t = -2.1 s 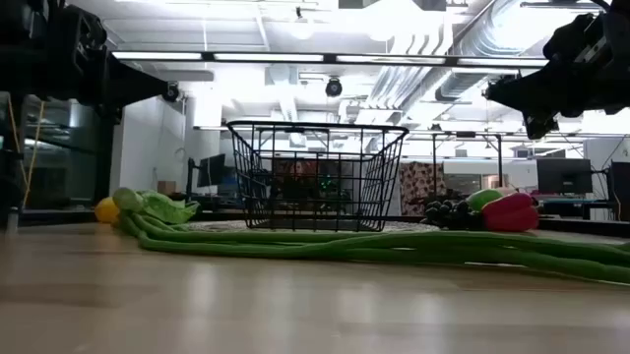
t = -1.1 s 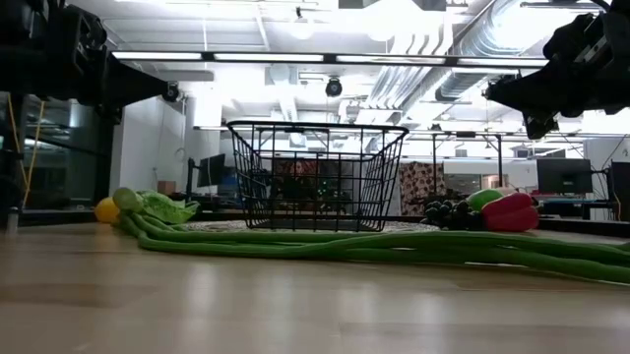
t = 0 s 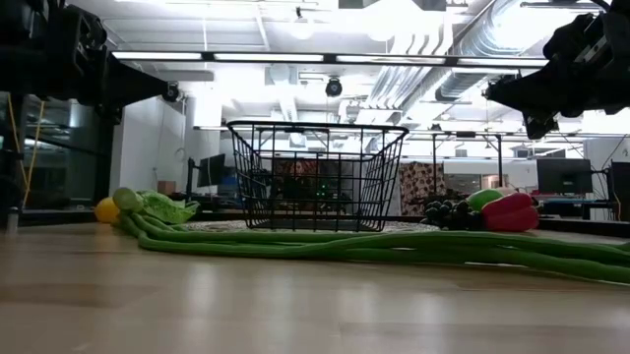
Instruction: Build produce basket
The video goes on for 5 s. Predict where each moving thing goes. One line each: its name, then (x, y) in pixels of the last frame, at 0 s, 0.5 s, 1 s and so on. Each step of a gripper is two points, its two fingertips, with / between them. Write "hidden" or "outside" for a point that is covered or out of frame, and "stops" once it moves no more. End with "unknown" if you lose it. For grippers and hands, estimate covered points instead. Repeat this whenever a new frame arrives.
robot's right gripper: (490, 96)/(490, 97) (490, 96)/(490, 97) (490, 96)/(490, 97) (490, 96)/(490, 97) (490, 96)/(490, 96) (490, 96)/(490, 97) (490, 96)/(490, 97) (490, 96)/(490, 96) (506, 6)/(506, 6) (525, 1)/(525, 2) outside

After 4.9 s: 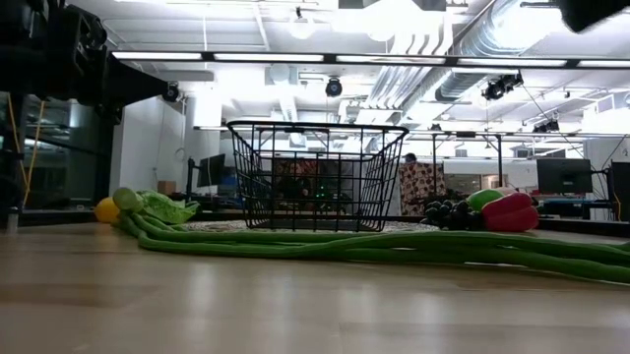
yellow banana: hidden hidden hidden hidden hidden (486, 15) (365, 55) (326, 128) (287, 201) (297, 206) (307, 211)
robot's right gripper: outside outside outside outside outside outside (336, 54)/(342, 60) (283, 135)/(291, 140) (266, 166)/(284, 175) (278, 153)/(295, 160) (370, 70)/(382, 70)

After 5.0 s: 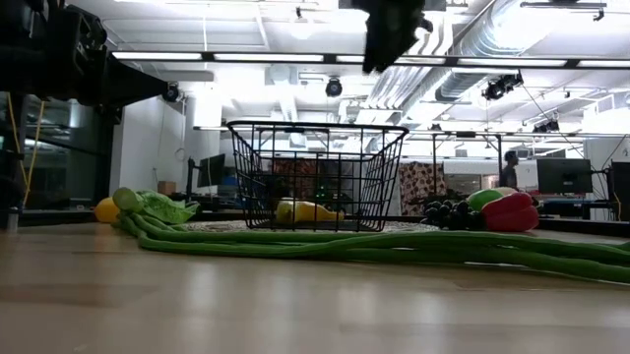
robot's left gripper: (169, 89)/(169, 88) (169, 89)/(169, 88) (169, 89)/(169, 88) (169, 65)/(169, 64) (163, 29)/(160, 24) (169, 36)/(151, 2) outside outside outside outside outside
robot's right gripper: (370, 70)/(382, 70) (411, 49)/(414, 61) (426, 8)/(422, 25) outside/(420, 13) outside/(420, 7) outside/(420, 9) outside/(420, 11) outside/(420, 15) stops

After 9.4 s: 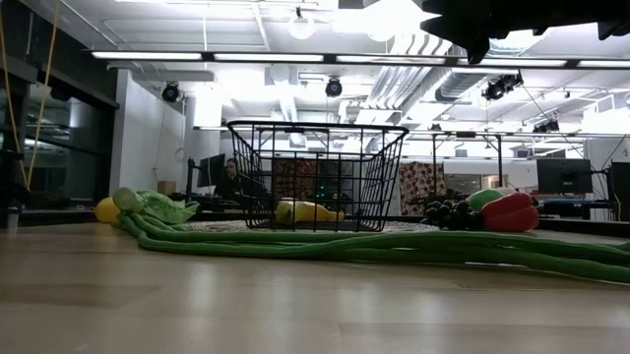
green pear: hidden hidden hidden (289, 126) (284, 182) (285, 193) (299, 194) stops
robot's left gripper: outside outside outside (272, 93)/(272, 93) (272, 154)/(272, 154) (271, 153)/(268, 157) (272, 138)/(264, 149) (314, 94)/(317, 94) (325, 3)/outside outside outside
robot's right gripper: (423, 8)/(420, 24) (423, 8)/(420, 24) (424, 8)/(420, 24) (424, 12)/(420, 28) (424, 13)/(420, 28) (424, 13)/(420, 29) (424, 13)/(420, 29) (424, 14)/(420, 30) (424, 19)/(421, 34) (424, 12)/(420, 28) outside/(414, 5)

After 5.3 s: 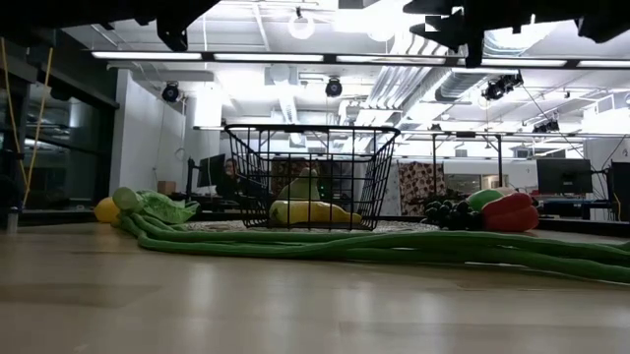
red bell pepper: (510, 212) (510, 212) (510, 212) (510, 212) (510, 212) (510, 212) (508, 212) (506, 212) (500, 212) (494, 212) (494, 212)
robot's right gripper: (404, 10)/(409, 27) (393, 43)/(401, 55) (397, 45)/(406, 54) (466, 111)/(480, 113) (520, 176)/(539, 174) (528, 186)/(548, 183) (524, 182)/(535, 178) (528, 197)/(537, 190) (516, 200)/(520, 195) (518, 202)/(526, 199) (512, 205)/(522, 202)

